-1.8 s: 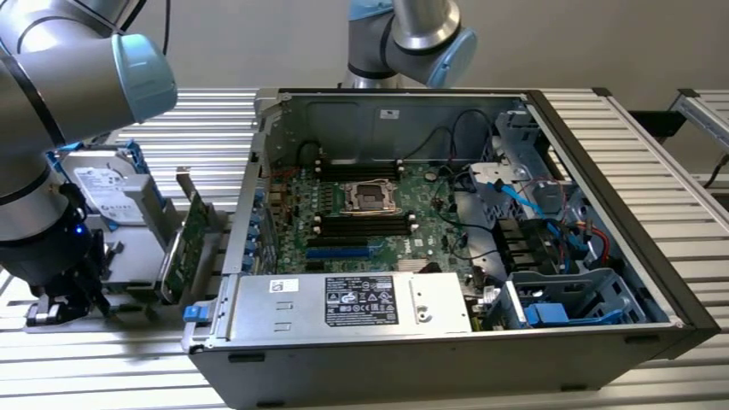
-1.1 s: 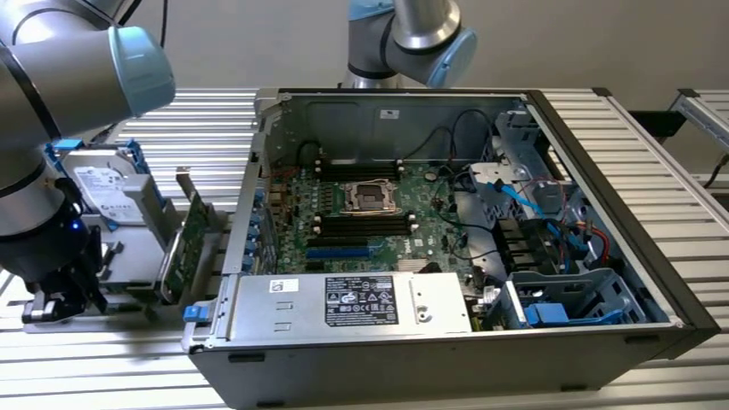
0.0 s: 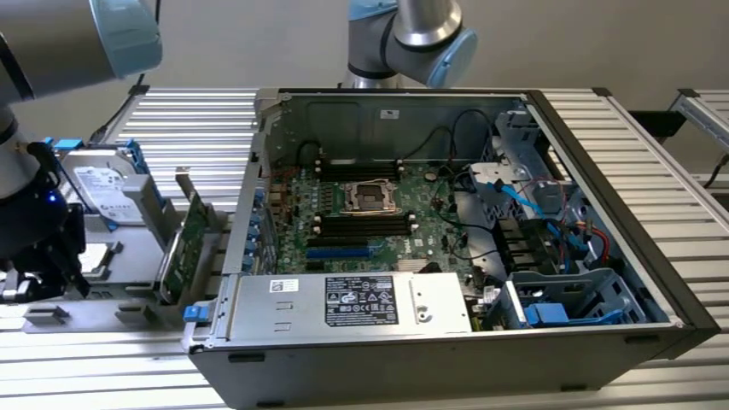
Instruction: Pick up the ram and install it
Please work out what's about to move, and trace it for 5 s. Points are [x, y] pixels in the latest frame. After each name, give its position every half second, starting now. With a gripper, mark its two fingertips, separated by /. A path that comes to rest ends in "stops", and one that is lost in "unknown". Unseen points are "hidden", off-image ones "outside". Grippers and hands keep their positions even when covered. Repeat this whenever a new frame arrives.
green RAM stick: [60, 293] [59, 286] [62, 279] [69, 270] [75, 260] [80, 251] [91, 240] [106, 229] [122, 218] [137, 206] [154, 196]
gripper: [79, 297]/[78, 299] [72, 287]/[71, 290] [77, 281]/[76, 283] [84, 273]/[83, 275] [90, 261]/[89, 264] [97, 252]/[95, 255] [105, 243]/[104, 246] [117, 234]/[116, 236] [132, 219]/[131, 222] [151, 205]/[150, 208] [173, 195]/[172, 198]

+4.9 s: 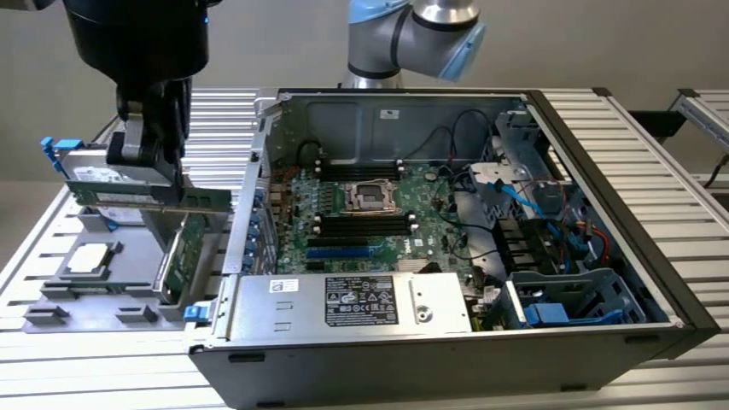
green RAM stick: [149, 197] [175, 192] [202, 187] [228, 182] [254, 178] [274, 170] [290, 163] [305, 158] [317, 155] [329, 152] [342, 150]
gripper: [168, 196]/[168, 199] [194, 191]/[193, 194] [220, 188]/[220, 191] [247, 185]/[246, 187] [270, 177]/[270, 180] [290, 170]/[290, 172] [305, 162]/[305, 164] [319, 156]/[319, 158] [331, 153]/[331, 155] [344, 150]/[344, 152] [354, 147]/[355, 149]

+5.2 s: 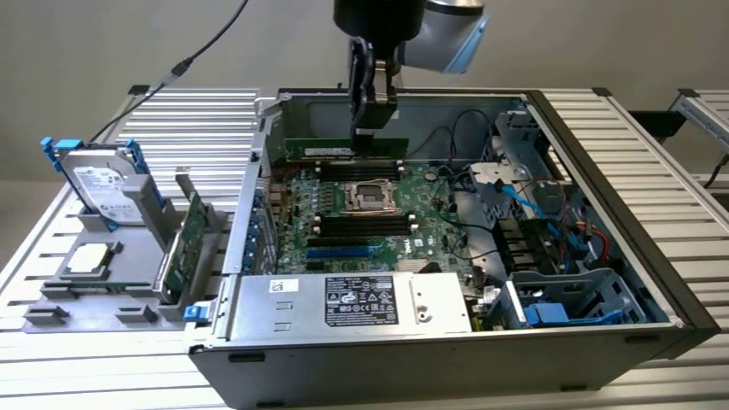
green RAM stick: [347, 149] [358, 149] [364, 148] [369, 147] [372, 146] stops
gripper: [358, 146]/[359, 148] [370, 146]/[370, 147] [377, 146]/[378, 148] [379, 143]/[379, 145] [380, 141]/[381, 143] [385, 142]/[385, 143] stops

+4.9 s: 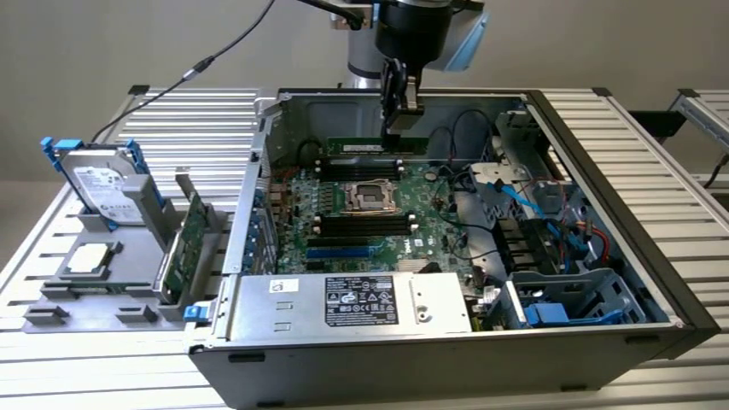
green RAM stick: [377, 146] [374, 147] [370, 150] [369, 155] [368, 162] [368, 169] [368, 175] [368, 180] [368, 185] [368, 190] [368, 196]
gripper: [387, 143]/[388, 145] [386, 143]/[387, 145] [380, 146]/[380, 147] [379, 152]/[380, 153] [378, 157]/[379, 159] [379, 166]/[379, 167] [379, 172]/[379, 174] [378, 177]/[378, 179] [377, 182]/[378, 184] [377, 187]/[378, 189] [377, 192]/[377, 194]

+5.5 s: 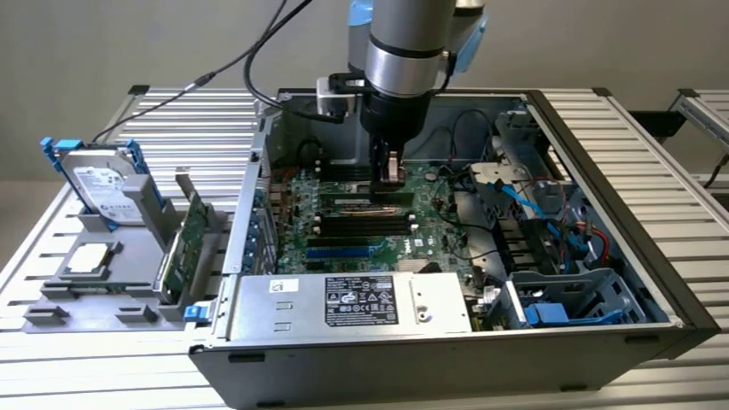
green RAM stick: [367, 200] [366, 205] [366, 211] [366, 213] [366, 215] stops
gripper: [376, 197]/[377, 199] [376, 202]/[376, 204] [375, 207]/[375, 209] [375, 211]/[375, 213] stops

